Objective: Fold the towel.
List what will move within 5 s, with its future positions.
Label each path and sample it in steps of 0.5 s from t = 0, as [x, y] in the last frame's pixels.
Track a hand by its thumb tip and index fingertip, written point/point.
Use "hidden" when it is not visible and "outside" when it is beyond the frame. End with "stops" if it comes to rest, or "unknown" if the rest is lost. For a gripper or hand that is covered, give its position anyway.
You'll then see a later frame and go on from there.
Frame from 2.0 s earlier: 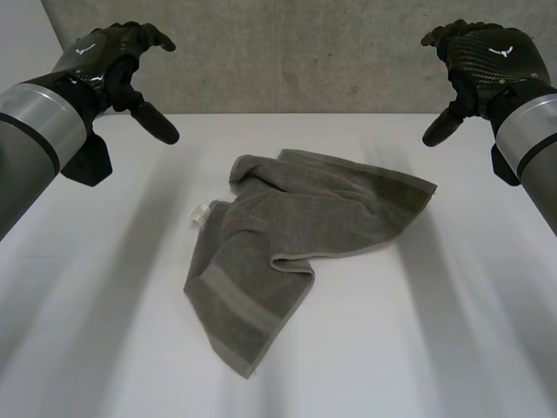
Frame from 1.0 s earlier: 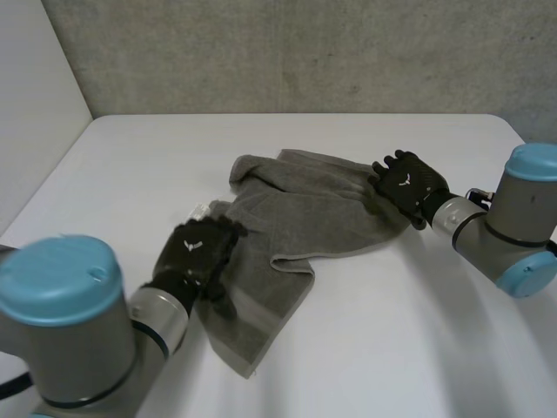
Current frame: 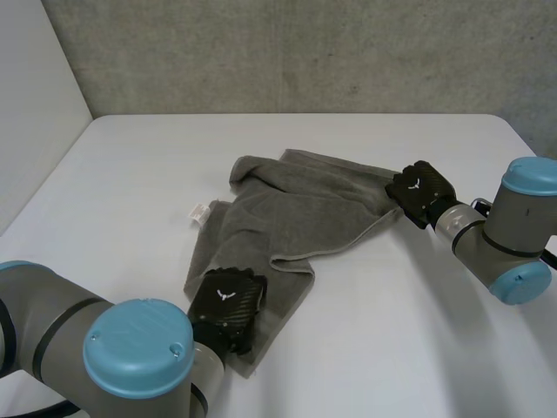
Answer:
left hand: [244, 349]/[262, 287] [244, 367]/[263, 307] [243, 375]/[263, 314] [242, 379]/[263, 316] [242, 384]/[264, 318] [243, 378]/[263, 321] [245, 373]/[263, 324] [233, 318]/[249, 262] [232, 385]/[257, 315] [232, 379]/[255, 317] [233, 380]/[256, 324]
right hand: [405, 209]/[389, 192] [405, 212]/[389, 194] [405, 212]/[390, 195] [409, 209]/[393, 192] [412, 206]/[396, 189] [412, 207]/[396, 189] [413, 207]/[397, 190] [422, 195]/[407, 177] stops

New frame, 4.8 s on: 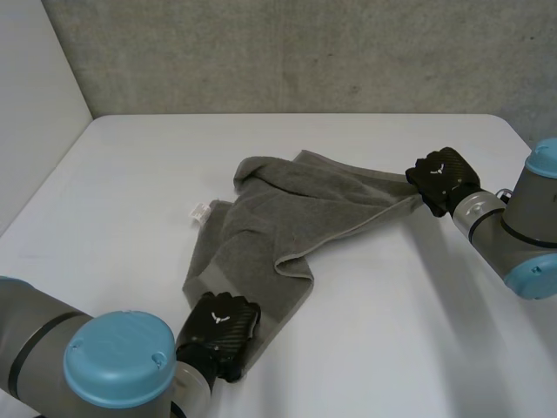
grey towel: [294, 234] [294, 234] [293, 231] [291, 228] [290, 225] [292, 231] [292, 234] [292, 233] [292, 229] [292, 225] [306, 224]
left hand: [233, 376]/[256, 320] [232, 386]/[256, 330] [223, 359]/[241, 310] [213, 332]/[227, 290] [203, 306]/[212, 270] [211, 324]/[229, 264] [224, 361]/[252, 295] [227, 381]/[255, 319] [222, 355]/[245, 303] [216, 330]/[234, 287] [173, 250]/[185, 217]
right hand: [423, 196]/[409, 178] [422, 197]/[408, 179] [422, 196]/[408, 178] [422, 196]/[408, 177] [422, 195]/[407, 177] [422, 194]/[407, 176] [422, 195]/[407, 177] [422, 196]/[407, 177] [423, 195]/[408, 176] [425, 194]/[409, 175] [448, 194]/[426, 175]

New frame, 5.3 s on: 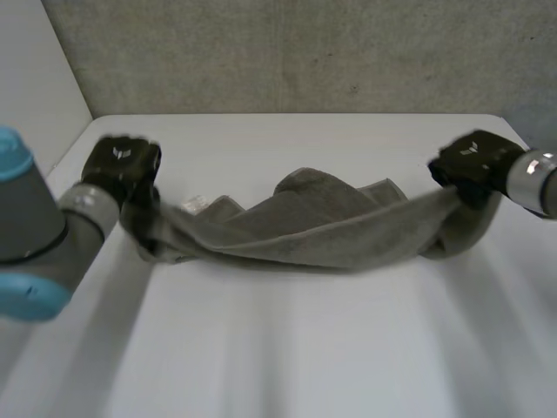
grey towel: [314, 223] [266, 70] [306, 192] [311, 201] [310, 204] [308, 198] [302, 185] [297, 172] [297, 189] [314, 207] [301, 209]
left hand: [148, 202]/[155, 174] outside [125, 207]/[133, 187] [146, 231]/[157, 209] [139, 245]/[153, 221] [132, 234]/[143, 210] [138, 208]/[148, 187] [144, 181]/[153, 163] [132, 181]/[141, 162] [121, 175]/[132, 154] [136, 174]/[143, 147]
right hand: [461, 193]/[437, 175] [461, 42]/[444, 9] [484, 182]/[466, 159] [468, 200]/[453, 182] [465, 205]/[450, 189] [462, 202]/[447, 183] [450, 190]/[434, 168] [438, 178]/[421, 152] [461, 177]/[445, 154] [492, 171]/[475, 150] [447, 175]/[430, 146]

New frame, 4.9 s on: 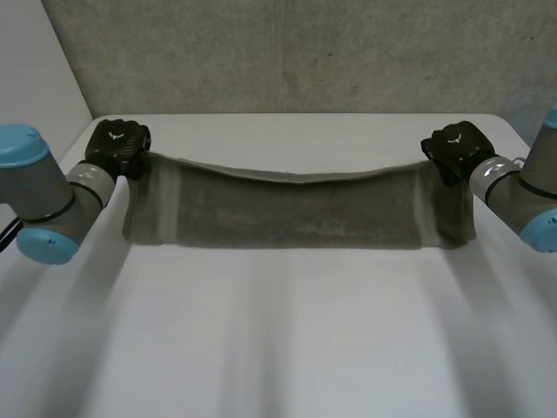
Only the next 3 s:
grey towel: [301, 208] [301, 211] [301, 212] [301, 212] [318, 213] [387, 223] [360, 226]
left hand: [138, 172]/[145, 152] [130, 185]/[136, 131] [145, 227]/[156, 163] [153, 235]/[160, 168] [153, 232]/[158, 162] [147, 227]/[151, 156] [148, 229]/[152, 157]
right hand: [446, 178]/[430, 156] [451, 163]/[429, 107] [452, 217]/[426, 155] [455, 244]/[435, 205] [476, 229]/[460, 203] [479, 164]/[465, 128] [406, 193]/[377, 141]

